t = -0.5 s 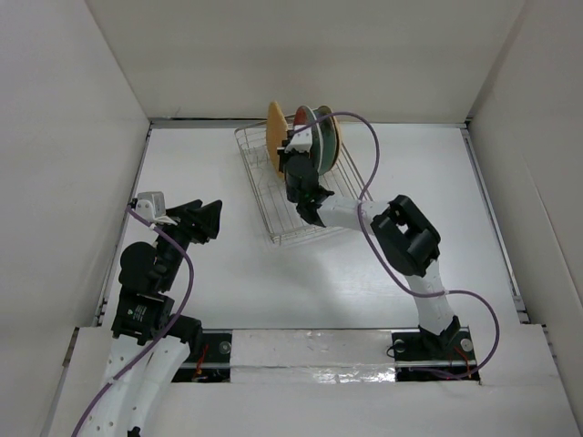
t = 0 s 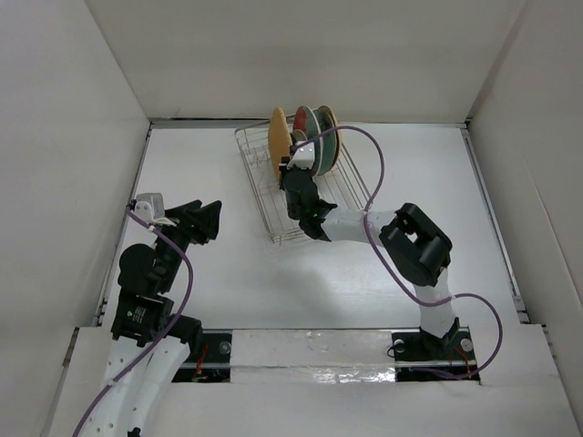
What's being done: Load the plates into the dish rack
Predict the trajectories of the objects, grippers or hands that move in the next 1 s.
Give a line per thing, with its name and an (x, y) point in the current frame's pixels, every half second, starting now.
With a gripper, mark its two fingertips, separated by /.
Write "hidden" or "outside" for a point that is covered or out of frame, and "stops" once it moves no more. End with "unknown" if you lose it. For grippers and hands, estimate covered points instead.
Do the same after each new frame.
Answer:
robot's right gripper: (286, 162)/(293, 162) (291, 153)/(305, 153) (380, 167)/(390, 169)

